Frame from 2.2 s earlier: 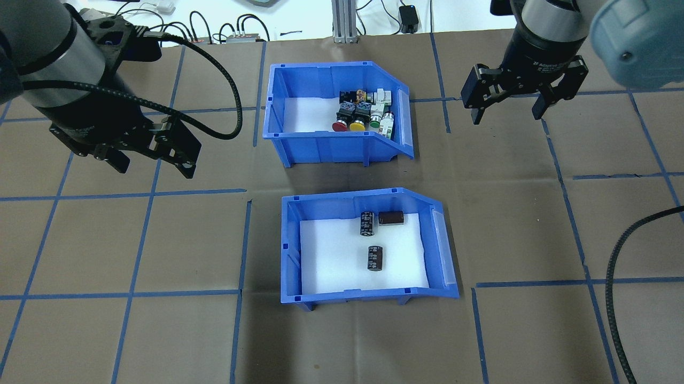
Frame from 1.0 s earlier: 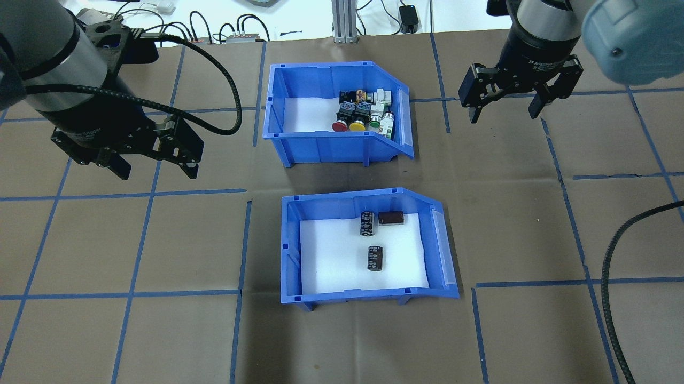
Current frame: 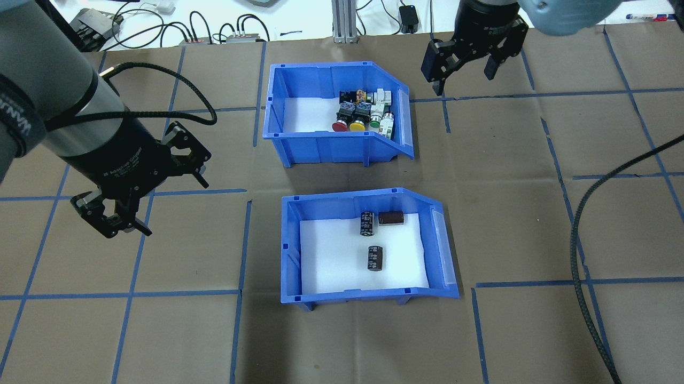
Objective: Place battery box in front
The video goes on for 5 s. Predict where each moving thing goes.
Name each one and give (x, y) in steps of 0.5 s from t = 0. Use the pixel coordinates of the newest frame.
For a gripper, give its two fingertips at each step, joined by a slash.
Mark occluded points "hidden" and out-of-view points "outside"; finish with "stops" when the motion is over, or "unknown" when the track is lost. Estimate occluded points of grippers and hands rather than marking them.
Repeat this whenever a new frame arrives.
blue bin with black batteries: (368, 246) (368, 246) (368, 246) (368, 246) (368, 246) (368, 246) (368, 246) (369, 247) (379, 250) (371, 231) (346, 194)
blue bin with colored push buttons: (338, 113) (338, 113) (338, 113) (338, 113) (338, 113) (338, 113) (336, 111) (338, 104) (372, 74) (445, 39) (499, 38)
robot's left gripper: (152, 246)/(201, 199) (187, 287)/(214, 230) (250, 314)/(264, 256) (297, 328)/(304, 273) (330, 327)/(334, 275) (341, 326)/(344, 277) (345, 319)/(346, 289) (353, 305)/(353, 304) (365, 296)/(365, 296) (347, 269)/(347, 269) (308, 216)/(308, 216)
robot's right gripper: (426, 81)/(470, 62) (372, 73)/(399, 42) (324, 107)/(337, 72) (323, 132)/(327, 97) (320, 149)/(323, 115) (320, 153)/(323, 130) (319, 135)/(319, 133) (322, 122)/(322, 122) (371, 86)/(371, 86) (448, 52)/(448, 52) (537, 44)/(537, 44)

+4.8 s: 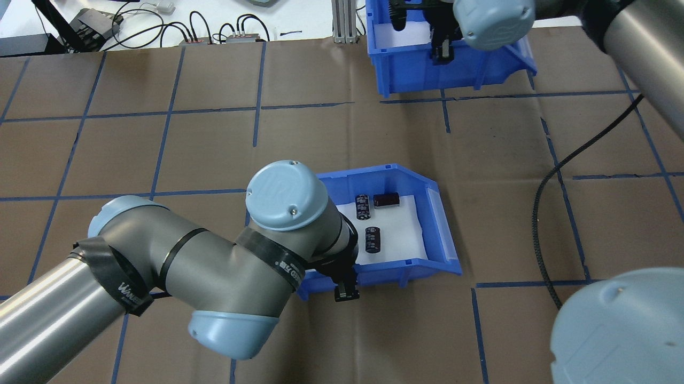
blue bin with black batteries: (370, 229) (320, 143) (341, 111) (349, 101) (342, 105) stops
blue bin with colored push buttons: (448, 37) (564, 47) (576, 88) (571, 114) (565, 140) (547, 171) (517, 181) (447, 212) (407, 222) (385, 226) (386, 224)
robot's left gripper: (321, 238)/(321, 238) (300, 176)/(300, 176) (326, 145)/(326, 141) (334, 136)/(333, 101) (325, 123)/(325, 87) (248, 126)/(272, 88) (186, 121)/(241, 106) (184, 140)/(240, 142) (171, 150)/(228, 155) (171, 158)/(228, 163) (158, 159)/(216, 166)
robot's right gripper: (505, 43)/(505, 43) (580, 58)/(580, 58) (584, 115)/(584, 115) (571, 156)/(571, 156) (566, 175)/(566, 175) (543, 211)/(543, 211) (480, 234)/(480, 234) (434, 256)/(434, 256) (391, 266)/(391, 266) (368, 271)/(368, 271) (374, 286)/(373, 250)

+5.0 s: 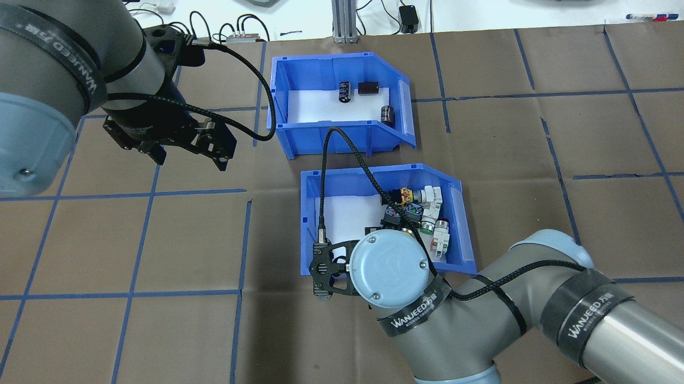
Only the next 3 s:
robot's right gripper: (374, 279)/(373, 256) (377, 290)/(377, 241) (389, 260)/(394, 210) (437, 194)/(462, 150) (491, 137)/(536, 109) (490, 104)/(548, 102) (476, 102)/(535, 102)

